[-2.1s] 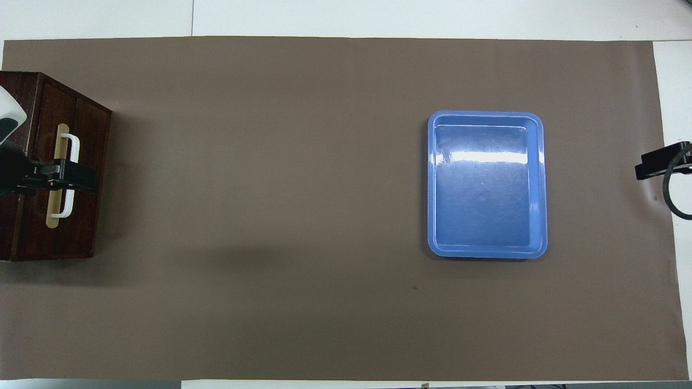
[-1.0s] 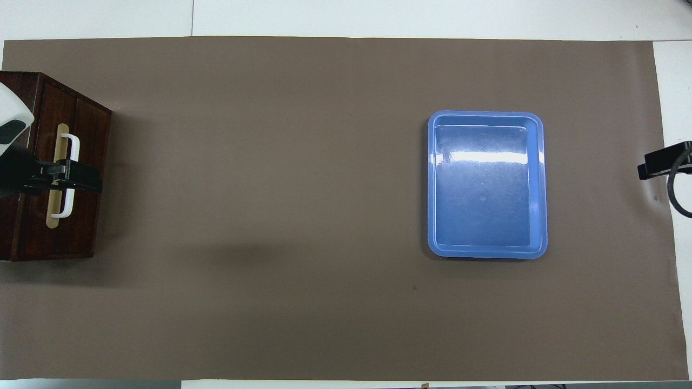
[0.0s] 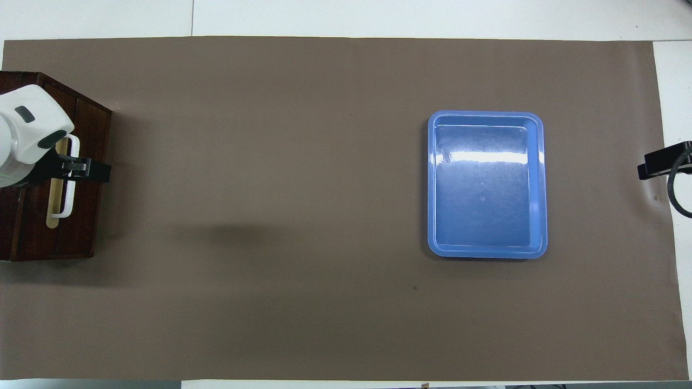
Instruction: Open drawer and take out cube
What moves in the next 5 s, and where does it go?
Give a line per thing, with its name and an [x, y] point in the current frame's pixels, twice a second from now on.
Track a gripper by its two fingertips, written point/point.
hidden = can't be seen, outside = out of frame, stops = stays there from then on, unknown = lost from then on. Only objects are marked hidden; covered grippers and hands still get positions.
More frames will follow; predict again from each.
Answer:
wooden drawer with white handle: [24, 170] [24, 170] [24, 170] [24, 170] [24, 170] [24, 170] [26, 170] [39, 170] [52, 171] [61, 171] [69, 172]
robot's left gripper: [100, 175]/[42, 170] [113, 165]/[60, 154] [116, 170]/[66, 159] [108, 170]/[56, 160] [107, 172]/[56, 164] [112, 173]/[62, 165] [122, 171]/[73, 162] [141, 172]/[93, 162] [154, 173]/[107, 163] [163, 174]/[117, 164] [177, 177]/[131, 166]

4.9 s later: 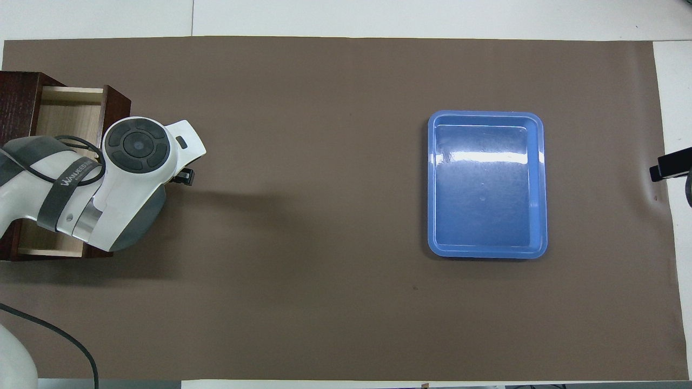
robot's left gripper: [175, 176]/[130, 166] [178, 177]/[132, 166] [180, 173]/[133, 161] [173, 156]/[121, 150] [111, 138]/[55, 149] [85, 124]/[48, 161] [59, 126]/[45, 172] [65, 141]/[61, 186] [73, 147]/[69, 192] [78, 152]/[72, 196] [82, 154]/[77, 198]
robot's right gripper: outside/[656, 173] outside/[656, 173] outside/[661, 174] outside/[662, 173] outside/[662, 172] outside/[658, 172] outside/[654, 171] [680, 176]/[620, 171] [627, 196]/[573, 179] [556, 214]/[512, 181] [468, 213]/[438, 171]

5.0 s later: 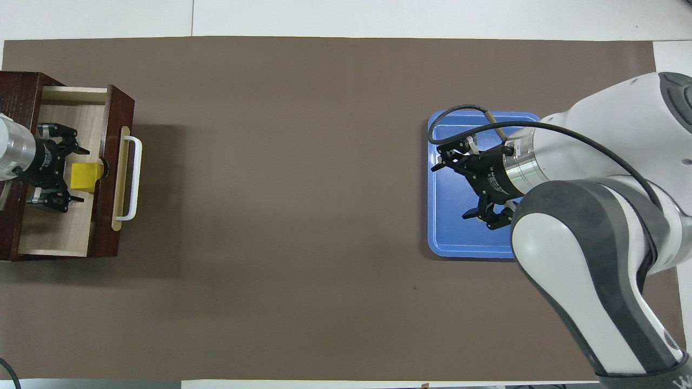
yellow cube: [85, 177] [85, 177] [85, 177] [85, 178] [85, 180] [78, 156] [135, 128] [224, 143] [250, 140] stops
robot's left gripper: [82, 154]/[78, 198] [74, 156]/[69, 199] [79, 158]/[74, 201] [83, 165]/[80, 198] [85, 170]/[83, 195] [70, 144]/[69, 172] [125, 114]/[122, 143] [218, 131]/[218, 159] [239, 129]/[241, 156] stops
robot's right gripper: [465, 212]/[436, 169] [454, 212]/[428, 168] [456, 211]/[430, 167] [458, 209]/[433, 165] [461, 208]/[436, 163] [459, 207]/[435, 162] [459, 206]/[435, 161] [428, 198]/[411, 149] [371, 198]/[361, 148] [332, 203]/[319, 151] [312, 190]/[299, 136]

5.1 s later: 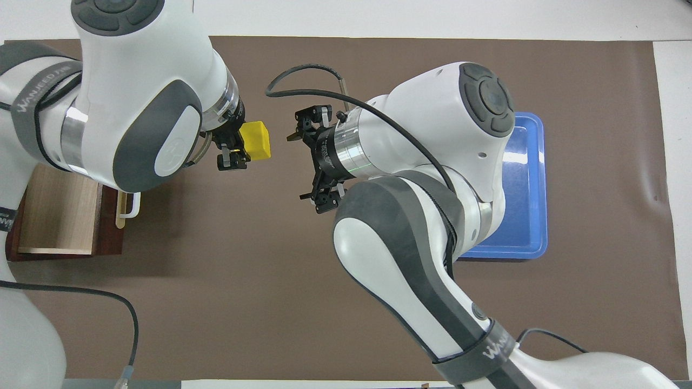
yellow cube: [253, 140] [253, 140] [256, 140] [259, 141] [261, 142] [262, 142] [263, 141] [264, 140] [264, 140] [264, 140] [285, 124]
robot's right gripper: [305, 192]/[293, 140] [294, 184]/[284, 132] [279, 167]/[269, 116] [265, 173]/[254, 121] [272, 168]/[263, 117] [271, 169]/[262, 118] [268, 156]/[264, 125] stops

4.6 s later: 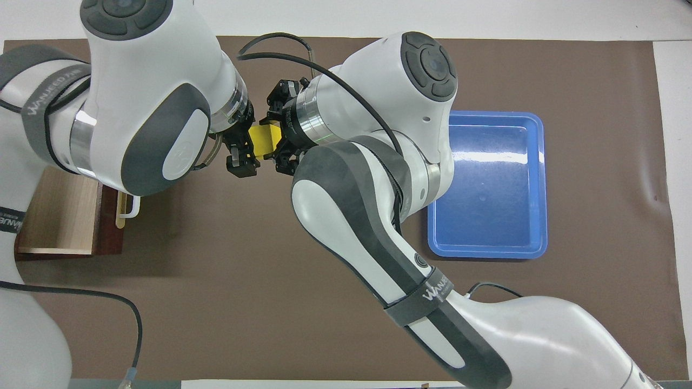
wooden drawer with white handle: [73, 170] [73, 170] [73, 170] [73, 170] [73, 170] [73, 170] [73, 170] [73, 170] [64, 170] [37, 170] [24, 170]
yellow cube: [265, 139] [293, 117] [338, 95] [426, 88] [477, 113] [491, 135] [506, 154] [512, 161] stops
robot's left gripper: [248, 123]/[253, 162] [247, 117]/[253, 165] [240, 114]/[247, 162] [183, 99]/[182, 147] [161, 100]/[154, 146] [149, 109]/[142, 153] [131, 126]/[124, 170] [130, 128]/[123, 171] [123, 129]/[115, 172] [76, 131]/[67, 174] [56, 131]/[46, 175]
robot's right gripper: [268, 154]/[264, 124] [270, 152]/[267, 122] [343, 107]/[345, 77] [441, 90]/[442, 62] [489, 128]/[487, 102] [498, 141]/[495, 116] [514, 164]/[510, 141] [522, 171]/[516, 150] [523, 172]/[517, 149] [531, 173]/[522, 135] [577, 152]/[556, 110]

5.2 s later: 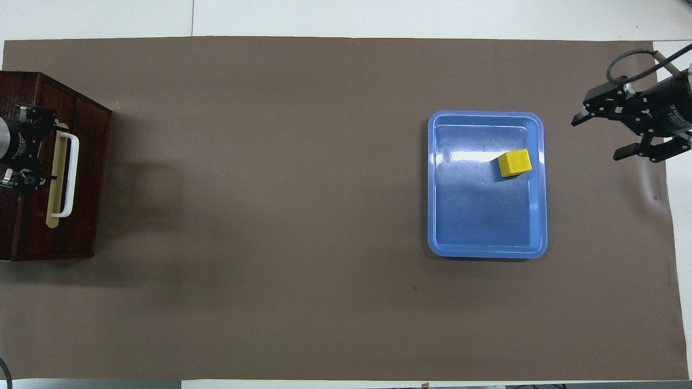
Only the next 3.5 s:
robot's left gripper: [58, 131]/[48, 175] [102, 120]/[82, 164] [98, 126]/[55, 160] [79, 138]/[25, 160] [99, 139]/[45, 159] [106, 152]/[49, 161] [107, 170]/[50, 174] [105, 169]/[48, 172]
robot's right gripper: [612, 153]/[574, 121] [672, 138]/[610, 141] outside/[634, 182] [686, 176]/[628, 186] [690, 173]/[633, 182] stops

